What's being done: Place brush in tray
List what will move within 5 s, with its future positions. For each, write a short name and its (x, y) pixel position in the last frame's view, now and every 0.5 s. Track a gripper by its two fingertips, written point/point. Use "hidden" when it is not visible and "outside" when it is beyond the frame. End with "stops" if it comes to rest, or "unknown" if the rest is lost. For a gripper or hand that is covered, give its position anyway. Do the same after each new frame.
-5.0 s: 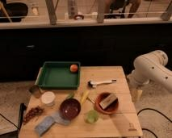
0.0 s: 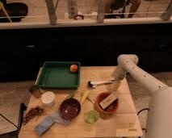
robot's right gripper: (114, 92)/(112, 78) (114, 92)/(111, 79) (114, 92)/(111, 79) (114, 92)/(111, 80) (114, 92)/(111, 80) (114, 92)/(111, 80) (115, 92)/(112, 81) (114, 92)/(111, 80) (112, 91)/(107, 79) (109, 92)/(104, 79) (105, 90)/(103, 84)

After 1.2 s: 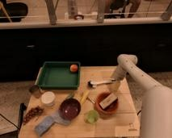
white dish brush with black bristles: (101, 83) (101, 83) (101, 83) (101, 83) (101, 83) (101, 84) (101, 84) (101, 84) (100, 83) (97, 82) (95, 80)
robot's right gripper: (114, 92)/(111, 80) (114, 92)/(111, 80) (114, 92)/(111, 80) (114, 92)/(111, 80) (114, 91)/(112, 82) (114, 92)/(110, 80) (111, 91)/(106, 79) (107, 91)/(103, 81) (104, 88)/(103, 85) (104, 87)/(104, 86) (105, 87)/(105, 86)

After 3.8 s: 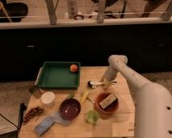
white dish brush with black bristles: (101, 84) (98, 82) (96, 81) (93, 80) (91, 78) (88, 77) (86, 76) (83, 74) (81, 73) (78, 72) (76, 71)
robot's right gripper: (105, 90)/(103, 84) (104, 87)/(104, 86) (104, 87)/(104, 87) (106, 86)/(105, 85) (105, 83)/(105, 82) (102, 80)/(102, 79) (98, 77)/(98, 76) (92, 74)/(92, 74) (87, 73)/(87, 72) (82, 72)/(81, 71) (78, 72)/(78, 72)

